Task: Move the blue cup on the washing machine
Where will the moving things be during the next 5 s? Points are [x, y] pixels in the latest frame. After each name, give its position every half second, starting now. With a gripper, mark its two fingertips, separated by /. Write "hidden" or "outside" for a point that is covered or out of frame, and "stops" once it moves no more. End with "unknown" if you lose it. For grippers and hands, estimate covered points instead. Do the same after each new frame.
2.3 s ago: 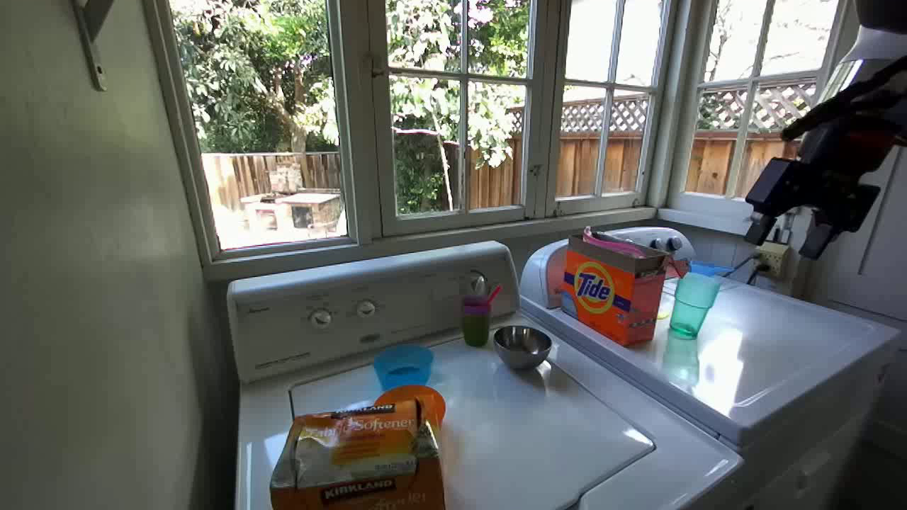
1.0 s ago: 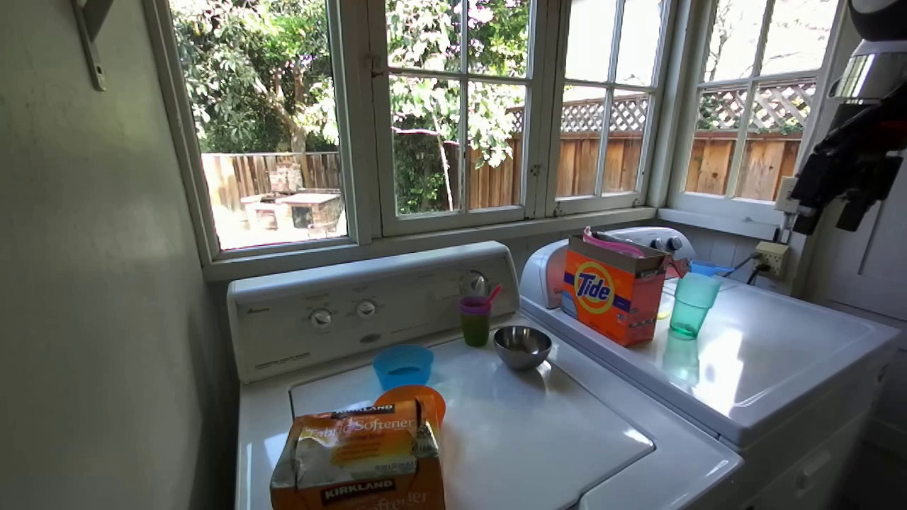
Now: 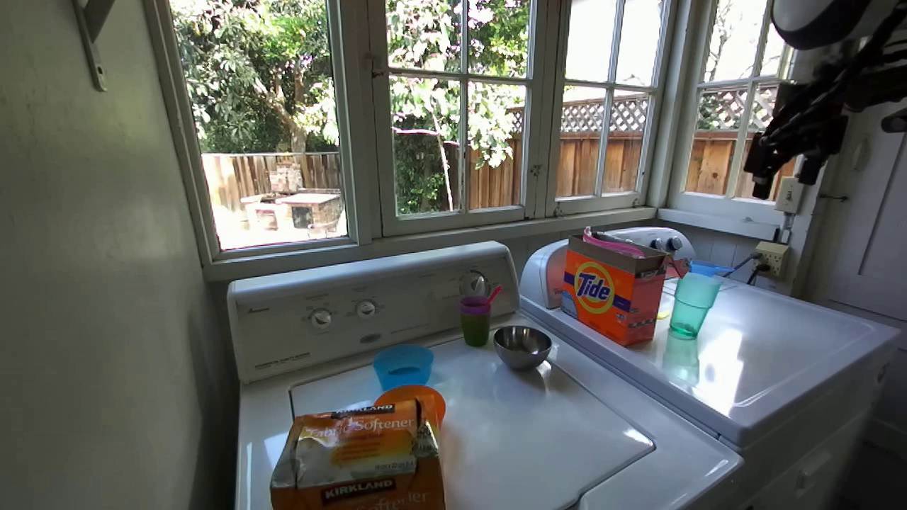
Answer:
gripper: [804, 184]/[762, 198] [788, 189]/[749, 205] [763, 209]/[736, 229] [762, 242]/[747, 255] [763, 246]/[749, 256] [749, 257]/[742, 264] [729, 265]/[716, 269] [719, 272]/[701, 275] [725, 281]/[706, 281] [722, 280]/[702, 280] [714, 277]/[695, 279]

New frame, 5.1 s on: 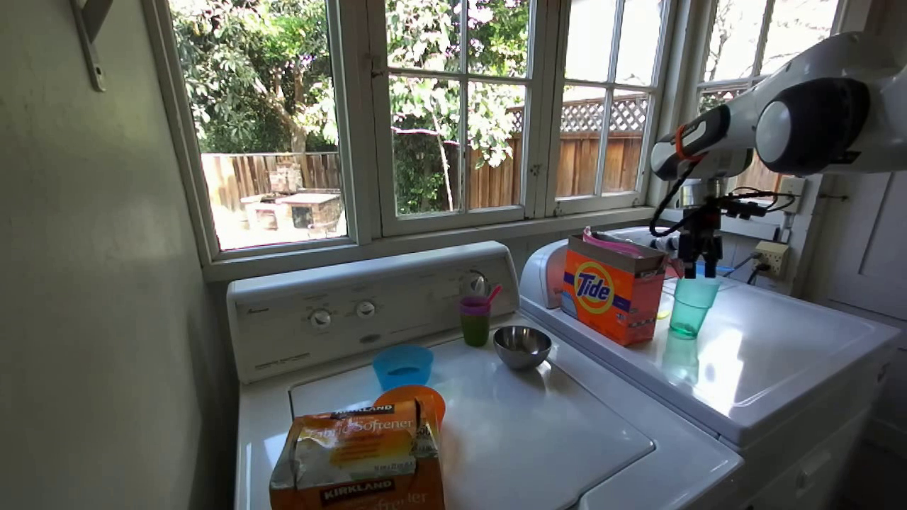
translucent teal plastic cup: [692, 306] [690, 307] [694, 303] [705, 307] [716, 311] [726, 314] [734, 311] [736, 319] [704, 333] [679, 323] [672, 318]
gripper: [712, 278]/[694, 279] [706, 287]/[692, 288] [702, 294]/[698, 294] [711, 290]/[709, 290] [736, 293]/[734, 293] [718, 300]/[716, 301] [722, 292]/[721, 293] [739, 305]/[738, 305] [708, 324]/[707, 325] [677, 308]/[677, 310] [706, 299]/[707, 300]

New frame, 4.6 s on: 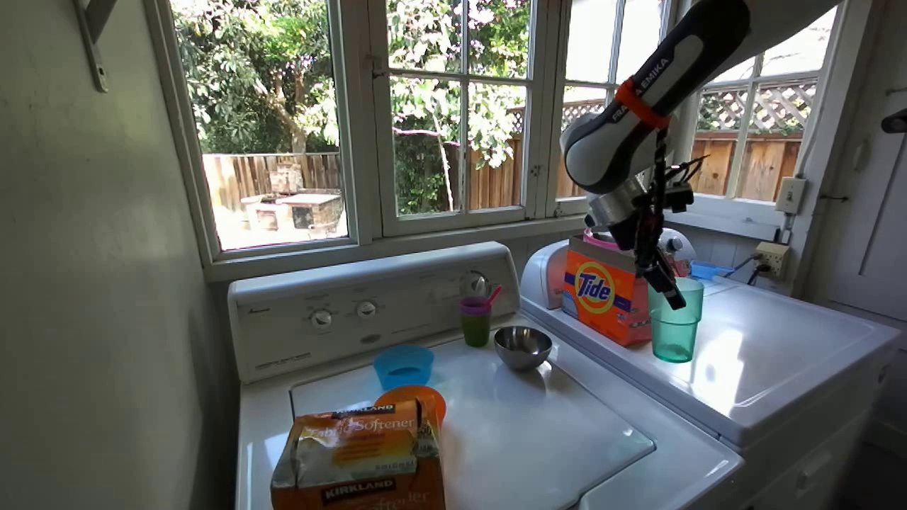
translucent teal plastic cup: [675, 320] [672, 317] [669, 314] [638, 311] [601, 308] [566, 280] [562, 274] [536, 276] [525, 284] [520, 292] [515, 298]
gripper: [680, 304]/[680, 306] [707, 299]/[707, 300] [685, 297]/[687, 298] [647, 307]/[649, 309] [613, 297]/[616, 298] [579, 266]/[582, 267] [577, 259]/[580, 260] [550, 263]/[553, 263] [541, 271]/[544, 272] [537, 277]/[540, 277] [530, 288]/[533, 288]

